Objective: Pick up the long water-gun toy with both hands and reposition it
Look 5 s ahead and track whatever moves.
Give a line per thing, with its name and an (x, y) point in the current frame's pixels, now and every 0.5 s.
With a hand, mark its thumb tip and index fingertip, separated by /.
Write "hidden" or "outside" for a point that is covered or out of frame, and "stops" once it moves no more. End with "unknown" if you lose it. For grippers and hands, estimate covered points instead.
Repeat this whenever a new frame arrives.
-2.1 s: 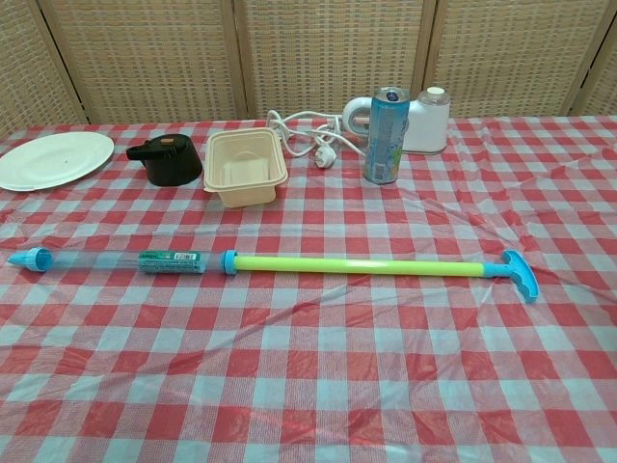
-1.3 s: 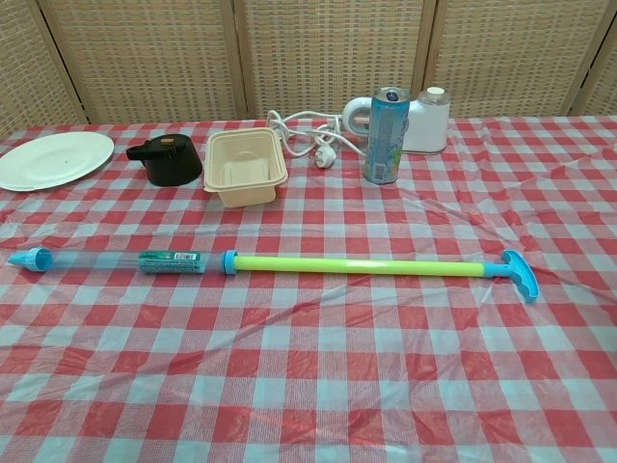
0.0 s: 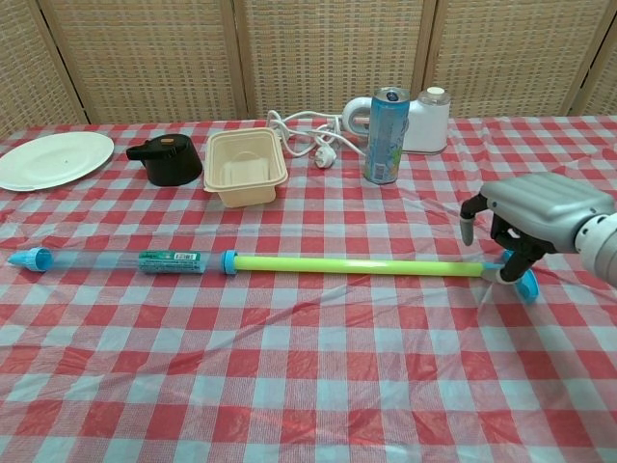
long green and blue water gun: (270, 264) (270, 264) (272, 266) (261, 262) (252, 237) (255, 195) (261, 164) (264, 155) (267, 155) stops
right robot hand: (482, 275)/(468, 244) (483, 281)/(470, 255) (485, 286)/(480, 267) (474, 268)/(472, 249) (465, 230)/(464, 210) (458, 199)/(459, 180) (456, 178)/(458, 159) (464, 171)/(464, 150) (471, 171)/(470, 149) (478, 169)/(476, 147) (482, 164)/(481, 143)

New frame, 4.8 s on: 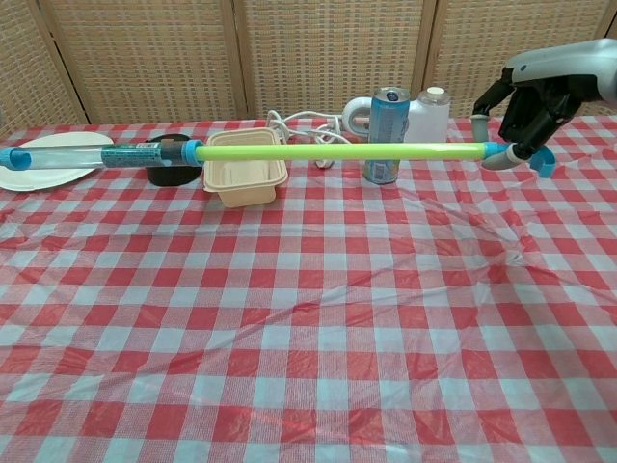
long green and blue water gun: (269, 151) (265, 150) (259, 149) (255, 151) (256, 156) (263, 162) (276, 168) (287, 177) (287, 185) (285, 194) (277, 202)
left robot hand: outside (0, 166)/(3, 138) (0, 164)/(9, 141) (0, 164)/(15, 145) (3, 166)/(18, 149) (19, 165)/(35, 147) (55, 169)/(70, 152) (88, 178)/(102, 161) (108, 182)/(121, 164) (124, 184)/(137, 165) (128, 190)/(140, 174)
right robot hand: (482, 164)/(481, 144) (483, 164)/(481, 143) (482, 165)/(480, 143) (478, 168)/(475, 146) (477, 170)/(474, 148) (469, 180)/(465, 158) (460, 189)/(457, 167) (450, 198)/(446, 176) (432, 210)/(429, 188) (413, 225)/(409, 202) (397, 236)/(393, 212)

